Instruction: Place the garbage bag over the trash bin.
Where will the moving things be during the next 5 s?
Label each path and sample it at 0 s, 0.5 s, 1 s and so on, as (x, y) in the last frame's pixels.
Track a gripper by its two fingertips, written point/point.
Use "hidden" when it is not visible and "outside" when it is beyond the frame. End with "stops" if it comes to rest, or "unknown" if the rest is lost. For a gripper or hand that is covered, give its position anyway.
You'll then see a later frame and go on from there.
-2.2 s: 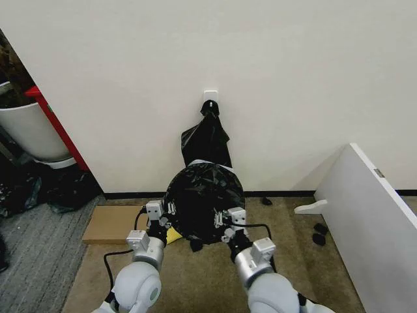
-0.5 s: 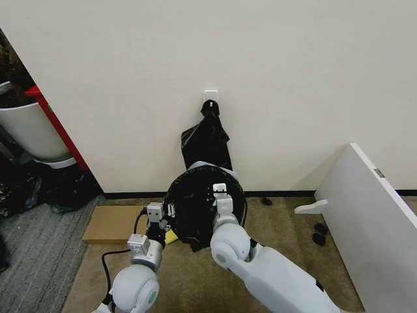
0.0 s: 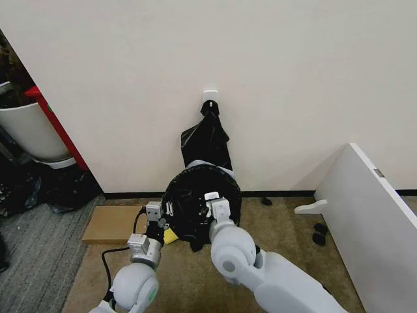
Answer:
robot's right gripper: (205, 205)/(205, 205) (202, 207)/(202, 207) (218, 199)/(218, 199) (203, 207)/(203, 207) (212, 208)/(212, 208) (209, 202)/(209, 202) (207, 186)/(207, 186) (209, 181)/(209, 181) (219, 180)/(219, 180) (207, 202)/(207, 202) (211, 216)/(211, 216)

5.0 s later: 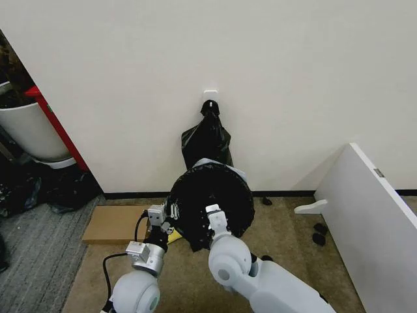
round trash bin: (210, 203) (210, 202) (210, 203) (208, 207) (205, 212) (207, 218) (207, 218) (207, 218) (209, 218) (210, 218) (209, 223)
black garbage bag: (209, 206) (210, 205) (210, 206) (207, 210) (204, 215) (205, 224) (205, 224) (205, 224) stops
robot's left gripper: (176, 191)/(177, 191) (176, 191)/(177, 191) (177, 192)/(177, 192) (175, 194)/(175, 194) (175, 196)/(175, 196) (177, 199)/(178, 199) (177, 200)/(177, 200) (178, 200)/(178, 200) (180, 200)/(180, 200) (182, 203)/(182, 203) (174, 205)/(174, 205)
robot's right gripper: (211, 216)/(211, 216) (207, 209)/(207, 209) (211, 208)/(210, 208) (210, 181)/(196, 186) (232, 164)/(214, 193) (248, 167)/(231, 191) (247, 166)/(230, 189) (245, 174)/(231, 200) (249, 170)/(234, 194) (256, 164)/(240, 183) (256, 159)/(239, 183)

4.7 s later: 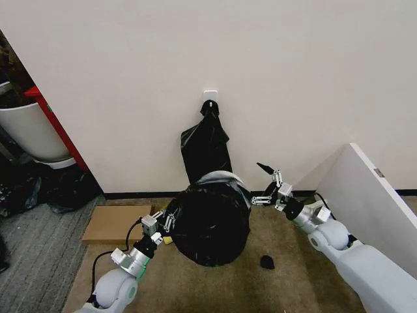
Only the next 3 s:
round trash bin: (210, 218) (208, 226) (206, 233) (206, 238) (205, 242) (205, 246) (205, 246)
black garbage bag: (208, 224) (207, 228) (205, 231) (205, 235) (205, 239) (205, 243) (205, 243)
robot's left gripper: (180, 201)/(181, 201) (175, 208)/(175, 208) (177, 233)/(177, 232) (174, 243)/(175, 243) (168, 242)/(180, 238) (140, 213)/(167, 207) (113, 181)/(148, 175)
robot's right gripper: (257, 165)/(241, 184) (251, 152)/(228, 172) (254, 157)/(229, 176) (250, 160)/(225, 179) (251, 160)/(226, 179) (263, 156)/(236, 170) (311, 182)/(281, 181)

